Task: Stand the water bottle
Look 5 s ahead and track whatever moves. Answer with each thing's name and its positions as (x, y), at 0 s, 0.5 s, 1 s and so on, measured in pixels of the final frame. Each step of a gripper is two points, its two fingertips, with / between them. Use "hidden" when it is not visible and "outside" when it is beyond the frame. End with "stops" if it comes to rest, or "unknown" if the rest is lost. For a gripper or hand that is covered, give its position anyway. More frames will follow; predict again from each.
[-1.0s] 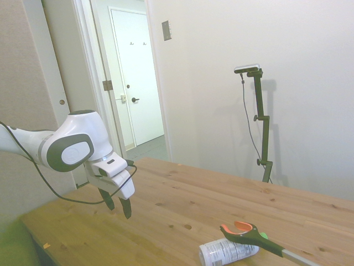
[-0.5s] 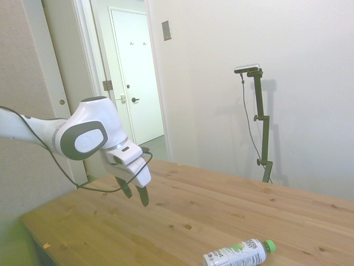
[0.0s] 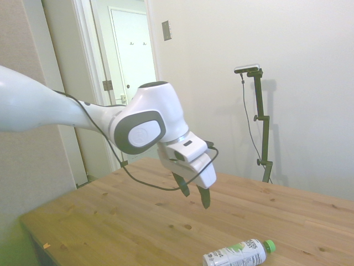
white water bottle with green cap: (238, 255) (238, 255) (238, 255) (238, 255) (238, 255) (238, 255) (237, 250) (230, 228) (220, 198) (207, 169) (200, 166)
gripper: (205, 204)/(188, 194) (251, 219)/(231, 205) (277, 238)/(254, 220) (282, 253)/(260, 233) (281, 257)/(260, 237) (276, 255)/(259, 238) (272, 254)/(263, 244) (262, 230)/(256, 224) (234, 176)/(228, 173) (211, 143)/(207, 141) (202, 146)/(199, 145)

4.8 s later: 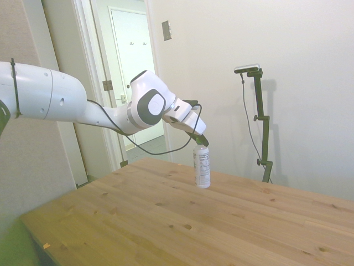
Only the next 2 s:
white water bottle with green cap: (202, 163) (198, 170) (197, 178) stops
gripper: (205, 143)/(202, 142) (201, 150)/(198, 149) (200, 157)/(197, 156) (199, 160)/(196, 158) (201, 158)/(194, 154)

